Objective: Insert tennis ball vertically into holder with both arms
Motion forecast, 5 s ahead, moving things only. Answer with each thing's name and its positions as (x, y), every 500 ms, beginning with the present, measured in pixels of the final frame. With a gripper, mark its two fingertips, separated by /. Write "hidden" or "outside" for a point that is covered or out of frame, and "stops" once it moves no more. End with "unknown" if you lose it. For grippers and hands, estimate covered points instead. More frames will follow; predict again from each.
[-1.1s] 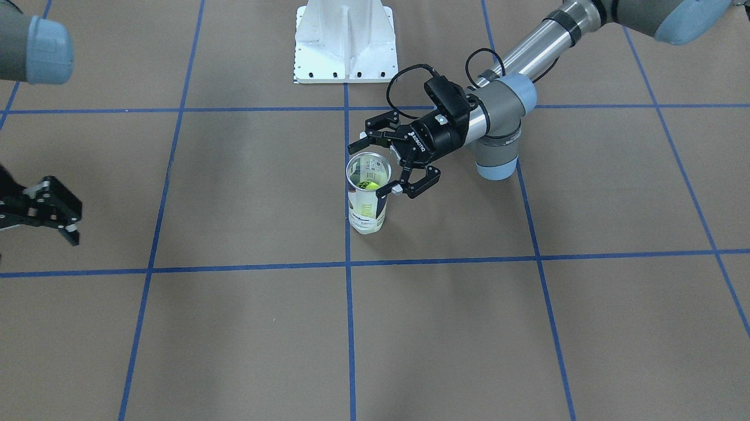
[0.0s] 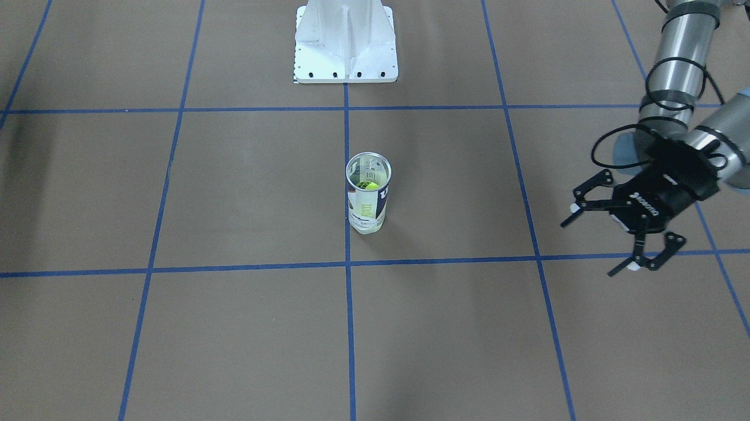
robot's left gripper: (610, 273)/(567, 229) outside/(731, 234) outside outside outside outside outside outside outside stops

